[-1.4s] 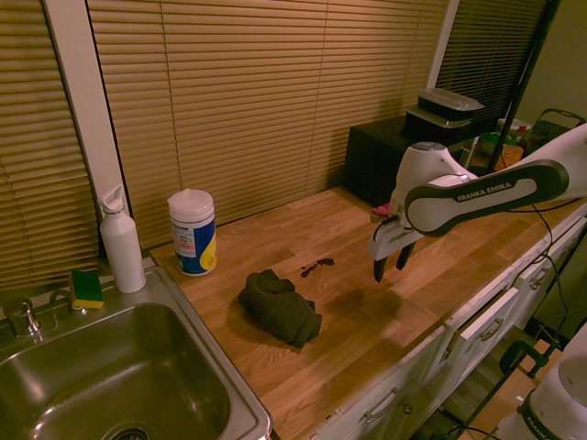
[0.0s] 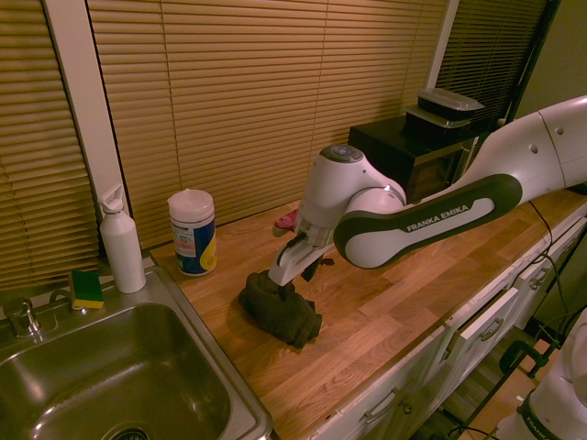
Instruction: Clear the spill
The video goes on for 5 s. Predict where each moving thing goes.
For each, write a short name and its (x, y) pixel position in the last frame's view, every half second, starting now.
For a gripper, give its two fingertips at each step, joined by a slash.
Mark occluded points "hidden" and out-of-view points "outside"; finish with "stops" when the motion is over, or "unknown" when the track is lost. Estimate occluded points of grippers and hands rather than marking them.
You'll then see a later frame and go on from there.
dark green towel: (280, 309) (281, 309) (283, 310) (285, 310) (289, 303) (302, 288) (324, 272) (338, 263) (335, 266) (321, 281) (297, 307)
gripper: (304, 276)/(282, 295) (280, 286)/(256, 306) (280, 288)/(255, 306) (279, 290)/(263, 301) (282, 285)/(274, 290) (299, 269)/(292, 272) (321, 254)/(315, 256) (354, 239)/(349, 240) (339, 245)/(334, 247) (308, 270)/(303, 273) (278, 299)/(272, 303)

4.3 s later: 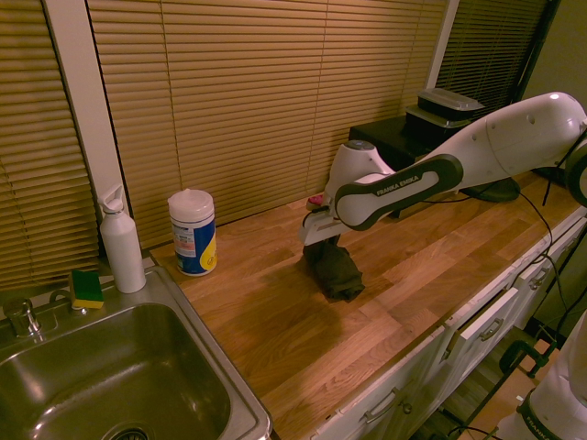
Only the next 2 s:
dark green towel: (333, 269) (308, 295) (288, 314) (280, 319) (280, 319)
gripper: (323, 257)/(317, 259) (292, 289)/(286, 293) (266, 305)/(260, 309) (261, 307)/(255, 312) (261, 301)/(249, 309)

